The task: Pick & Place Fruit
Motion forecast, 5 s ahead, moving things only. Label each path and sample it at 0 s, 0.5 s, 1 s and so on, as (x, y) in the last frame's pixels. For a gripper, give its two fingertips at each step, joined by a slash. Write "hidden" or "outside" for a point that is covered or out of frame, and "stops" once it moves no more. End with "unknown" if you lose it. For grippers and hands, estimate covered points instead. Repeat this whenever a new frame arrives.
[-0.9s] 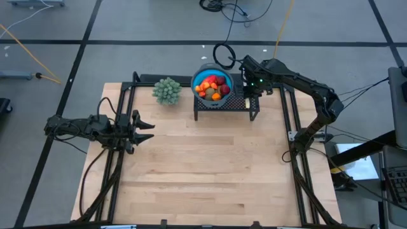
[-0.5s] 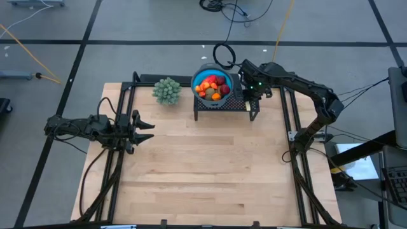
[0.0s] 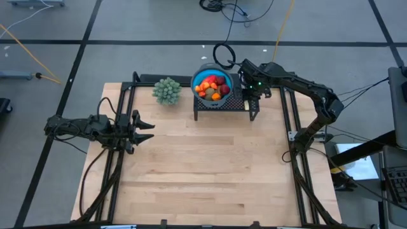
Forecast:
robot's right gripper: (243, 101)/(246, 101) (241, 101)/(246, 101) (240, 102)/(245, 102) (241, 100)/(245, 100) (246, 97)/(249, 96) (256, 91)/(256, 91) (252, 96)/(252, 96) (261, 104)/(261, 104) (265, 108)/(265, 108) (256, 122)/(256, 122) (257, 124)/(257, 124)

